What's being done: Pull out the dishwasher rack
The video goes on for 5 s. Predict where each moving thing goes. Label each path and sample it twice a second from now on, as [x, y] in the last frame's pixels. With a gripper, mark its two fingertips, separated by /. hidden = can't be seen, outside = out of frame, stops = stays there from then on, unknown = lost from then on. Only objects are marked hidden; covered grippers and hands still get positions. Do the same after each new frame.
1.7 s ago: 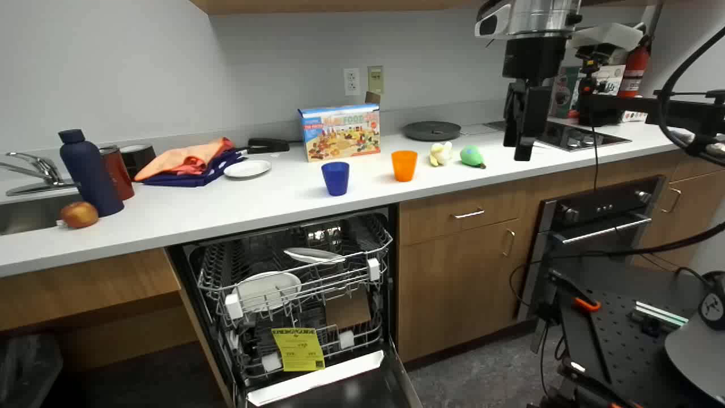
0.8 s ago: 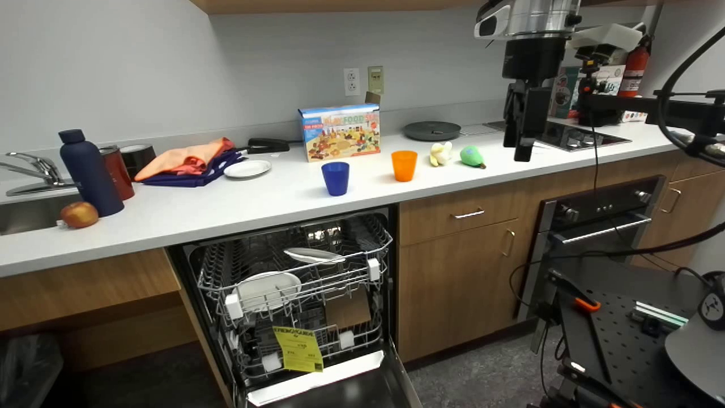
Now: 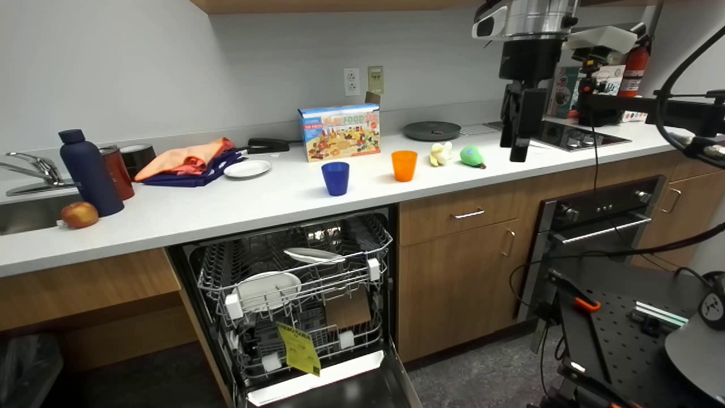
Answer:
gripper: [506, 146]/[516, 160] [447, 153]/[447, 169] [387, 169]/[380, 188] [383, 167]/[375, 185] [383, 173]/[375, 191] [375, 180]/[369, 201] [363, 186]/[357, 207] [362, 182]/[356, 204] [363, 183]/[357, 204] [366, 184]/[360, 204] [361, 180]/[359, 201]

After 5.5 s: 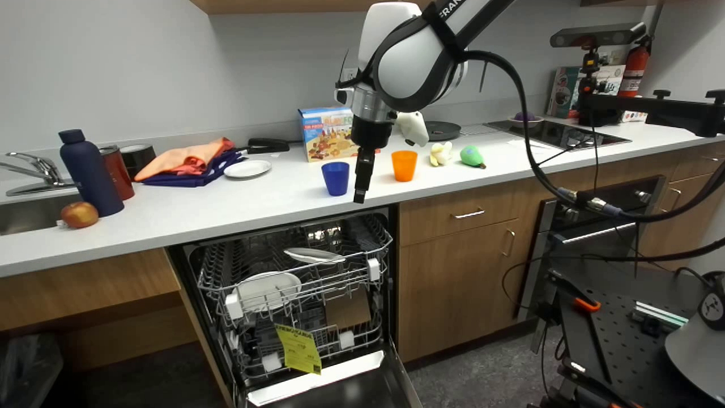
gripper: [360, 180]/[358, 200] [360, 180]/[358, 200] [358, 180]/[356, 200] [332, 193]/[330, 214] [314, 218]/[314, 242] [305, 234]/[306, 259] [303, 246]/[304, 271] [302, 252]/[303, 277] [301, 253]/[302, 279] [299, 263]/[302, 290] [295, 264]/[299, 291]

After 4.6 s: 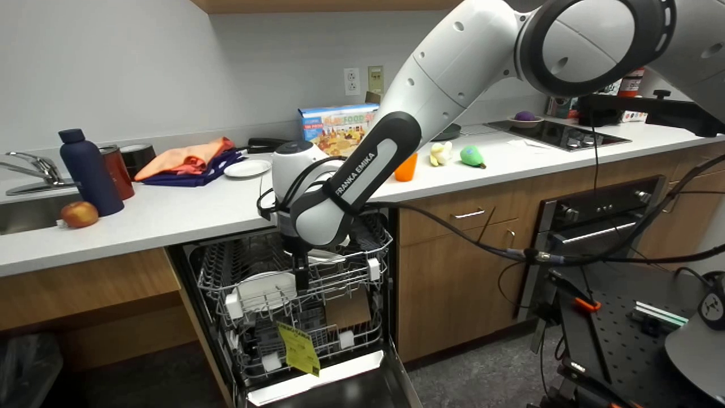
gray wire dishwasher rack: [294, 261] [294, 261] [294, 261] [294, 263] [294, 271] [294, 277] [294, 282] stops
gripper: [299, 265]/[302, 292] [293, 261]/[298, 288] [298, 262]/[303, 288] [298, 275]/[304, 302] [290, 288]/[298, 315] [281, 300]/[293, 327] [279, 312]/[293, 340] [278, 315]/[294, 342] [277, 314]/[294, 340] [279, 312]/[294, 339] [278, 326]/[296, 353]

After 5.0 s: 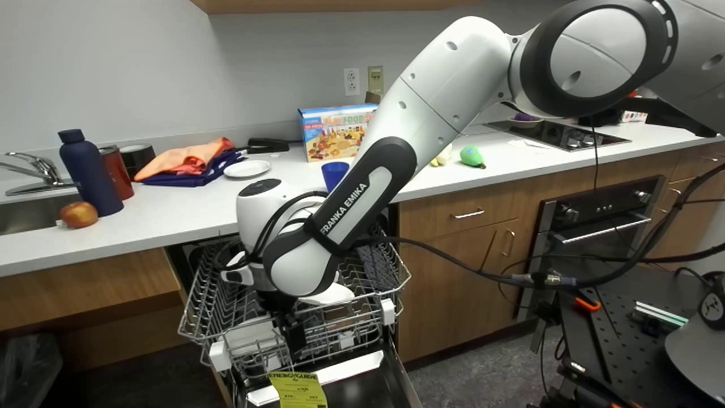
gray wire dishwasher rack: [294, 287] [295, 293] [295, 299] [296, 305] [296, 305] [296, 305] [296, 305] [296, 305] [297, 314] stops
gripper: [278, 326]/[296, 353] [279, 358]/[302, 386] [280, 365]/[306, 392] [266, 353]/[290, 380] [258, 347]/[278, 377] [258, 348]/[276, 381] [265, 349]/[284, 381] [289, 358]/[310, 388] [285, 381]/outside [286, 388]/outside [286, 388]/outside

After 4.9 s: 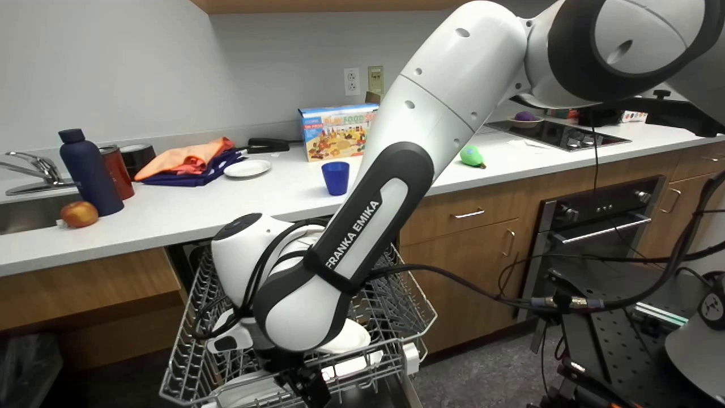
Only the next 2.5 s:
gripper: [286, 388]/outside [276, 390]/outside [270, 391]/outside [271, 381]/outside [265, 270]/[283, 296] [244, 242]/[257, 268]

